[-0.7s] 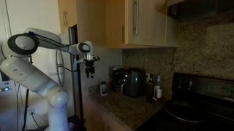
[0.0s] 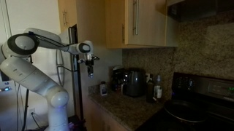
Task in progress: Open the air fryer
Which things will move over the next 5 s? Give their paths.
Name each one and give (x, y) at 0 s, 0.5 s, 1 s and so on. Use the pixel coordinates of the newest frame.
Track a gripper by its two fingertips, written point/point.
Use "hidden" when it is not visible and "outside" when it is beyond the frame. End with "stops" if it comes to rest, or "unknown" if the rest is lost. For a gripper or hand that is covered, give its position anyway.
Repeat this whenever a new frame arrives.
black two-finger robot gripper: (91, 78)/(90, 77) (90, 78)/(90, 77) (88, 78)/(90, 76) (93, 74)/(96, 72) (98, 69)/(102, 68) (102, 66)/(106, 64) (103, 69)/(109, 67) (106, 77)/(114, 75) (109, 82)/(118, 81) (114, 86)/(122, 84) (119, 88)/(126, 86)

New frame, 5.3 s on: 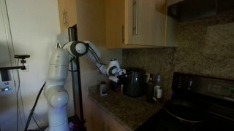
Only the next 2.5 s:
black air fryer basket with handle: (131, 89) (131, 89) (131, 89) (130, 89) (127, 90) (124, 91)
black two-finger robot gripper: (121, 88)/(128, 85) (122, 88)/(127, 86) (122, 87)/(126, 86) (121, 88)/(124, 87) (119, 88)/(121, 87) (116, 89)/(119, 88)

